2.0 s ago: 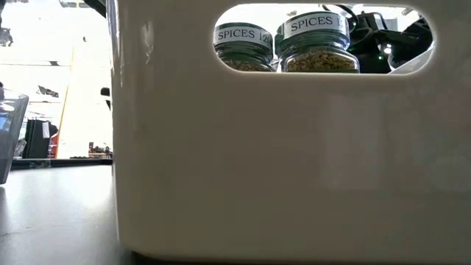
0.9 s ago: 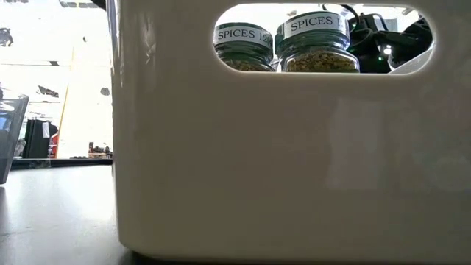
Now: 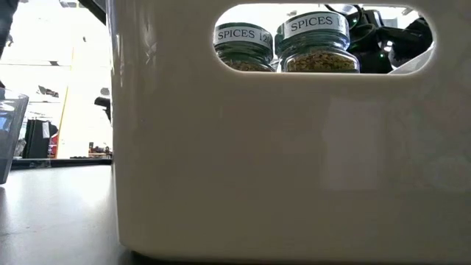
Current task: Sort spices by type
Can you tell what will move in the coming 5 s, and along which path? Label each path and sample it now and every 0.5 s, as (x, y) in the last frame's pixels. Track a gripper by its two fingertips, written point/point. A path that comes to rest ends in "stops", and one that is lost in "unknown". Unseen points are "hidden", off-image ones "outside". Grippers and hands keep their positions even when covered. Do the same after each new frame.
right gripper: outside outside outside outside outside (347, 50)/(351, 38) (347, 50)/(352, 37) (347, 50)/(352, 37) (346, 49)/(351, 35) (339, 44)/(341, 31) outside

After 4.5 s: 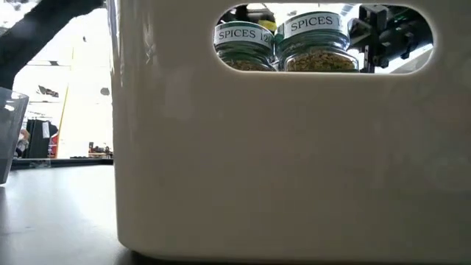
reddish spice jar: hidden hidden hidden hidden hidden hidden hidden (364, 52) (419, 53) hidden hidden
right gripper: (339, 44)/(341, 31) outside outside outside outside outside outside (350, 54)/(353, 40) outside outside outside

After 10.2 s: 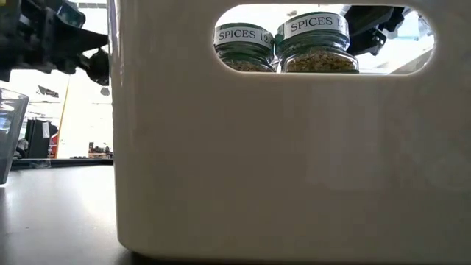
left gripper: (113, 39)/(122, 63) (101, 43)/(115, 63) (105, 48)/(116, 66) (107, 51)/(116, 68) stops
right gripper: (331, 43)/(336, 59) (327, 44)/(331, 60) outside outside outside outside (391, 64)/(409, 48) outside outside outside outside

